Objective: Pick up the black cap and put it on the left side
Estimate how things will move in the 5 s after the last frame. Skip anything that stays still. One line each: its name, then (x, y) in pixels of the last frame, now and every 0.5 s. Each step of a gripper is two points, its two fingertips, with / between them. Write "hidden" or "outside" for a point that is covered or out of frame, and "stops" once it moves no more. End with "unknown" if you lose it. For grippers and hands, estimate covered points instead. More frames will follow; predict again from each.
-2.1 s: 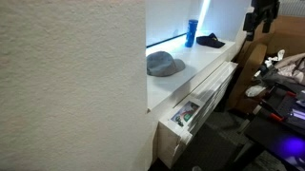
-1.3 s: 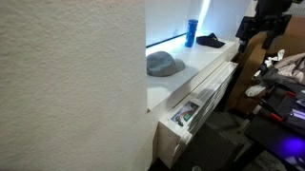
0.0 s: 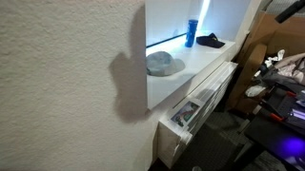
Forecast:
gripper: (278, 16)/outside outside outside outside outside outside outside outside (237, 4)/outside outside (220, 6)/(225, 1)

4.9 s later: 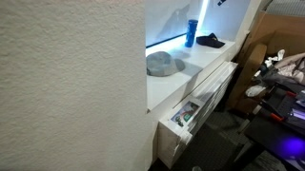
gripper: (219, 5)/outside (220, 11)/(225, 6) (219, 16)/(224, 11) (205, 30)/(211, 26) (207, 29)/(213, 25) (209, 27)/(216, 23) (216, 25)/(224, 22) (216, 25)/(224, 22) (216, 27)/(224, 24) (218, 29)/(226, 27) (214, 31)/(220, 30)

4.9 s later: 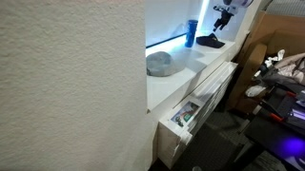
black cap: (210, 41) (210, 41) (210, 41) (210, 41) (210, 41) (210, 41) (210, 41) (210, 41) (210, 41) (207, 38) (204, 37)
gripper: (214, 31)/(220, 30) (215, 32)/(220, 30) (226, 35)/(232, 33) (213, 31)/(219, 30) (211, 31)/(217, 30) (210, 32)/(217, 31) (210, 33)/(217, 33) (210, 38)/(217, 37) (212, 39)/(216, 39) (212, 38)/(212, 38) (206, 29)/(206, 29)

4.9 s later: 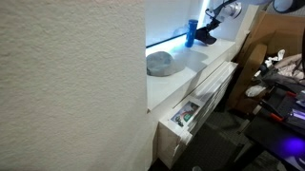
black cap: (204, 37) hidden hidden (196, 0) (194, 13) (191, 22) (194, 28) (190, 32) (177, 41) (163, 46) (162, 56)
gripper: (207, 33)/(207, 33) (208, 13)/(208, 13) outside outside (200, 6)/(201, 6) (199, 17)/(199, 16) (207, 27)/(207, 27) (197, 20)/(197, 19) (186, 40)/(187, 40) (168, 40)/(168, 39) (171, 50)/(174, 44)

